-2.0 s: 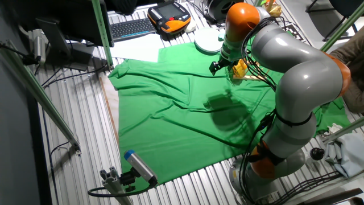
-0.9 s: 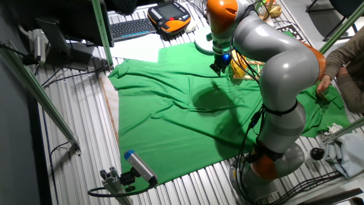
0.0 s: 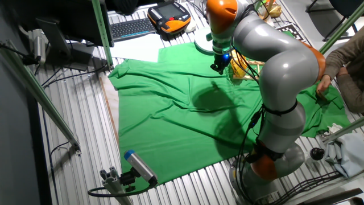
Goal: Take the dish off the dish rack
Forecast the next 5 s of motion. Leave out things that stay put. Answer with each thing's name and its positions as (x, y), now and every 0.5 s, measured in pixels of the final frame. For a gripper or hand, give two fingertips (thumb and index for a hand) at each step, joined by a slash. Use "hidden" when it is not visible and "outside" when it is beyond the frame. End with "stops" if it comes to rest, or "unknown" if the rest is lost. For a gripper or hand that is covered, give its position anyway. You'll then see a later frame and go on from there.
gripper: (220, 73)/(220, 73) (220, 73)/(220, 73) (220, 73)/(220, 73) (220, 73)/(220, 73) (220, 73)/(220, 73) (220, 73)/(220, 73) (220, 72)/(220, 72) (218, 72)/(222, 70) (216, 66)/(224, 63) (218, 63)/(226, 59) (223, 58)/(230, 53)

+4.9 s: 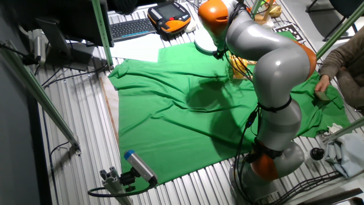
yellow woven basket dish: (238, 68) (238, 66) (239, 66) (239, 66) (242, 62) (243, 61) (241, 63) (239, 63) (238, 63) (230, 66) (220, 71)
gripper: (222, 59)/(230, 55) (224, 55)/(231, 51) (225, 54)/(232, 50) (227, 54)/(234, 50) (232, 53)/(237, 50) (234, 52)/(235, 51) (235, 51)/(236, 50) (237, 49)/(238, 48) (237, 46)/(238, 45) (234, 47)/(235, 46) (225, 56)/(226, 56)

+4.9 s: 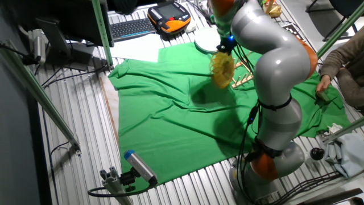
yellow woven basket dish: (222, 70) (212, 75) (215, 81) stops
hand on the left: outside outside outside outside outside outside (138, 19)/(137, 26) (139, 17)/(139, 23) (141, 14)/(141, 19) (142, 10)/(144, 15) (142, 10)/(144, 15)
gripper: (227, 54)/(228, 54) (220, 61)/(221, 61) (214, 66)/(218, 65) (213, 64)/(222, 61) (217, 64)/(220, 63) (218, 67)/(218, 67) stops

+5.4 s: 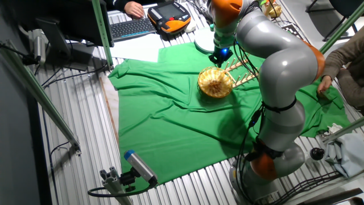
hand on the left: (142, 10)/(143, 15) (142, 10)/(143, 15) (142, 10)/(143, 15) (142, 10)/(143, 15) (142, 10)/(143, 15) (142, 10)/(143, 15) (142, 10)/(143, 15) (142, 10)/(143, 15) (142, 10)/(143, 15) (143, 13)/(143, 20) (144, 16)/(143, 24)
far right hand: outside outside outside outside (363, 52)/(361, 48) (362, 50)/(360, 47) (359, 52)/(355, 48) stops

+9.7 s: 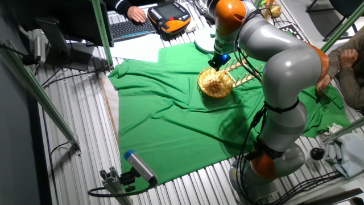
smartphone: (321, 93) (321, 95) (320, 100) stops

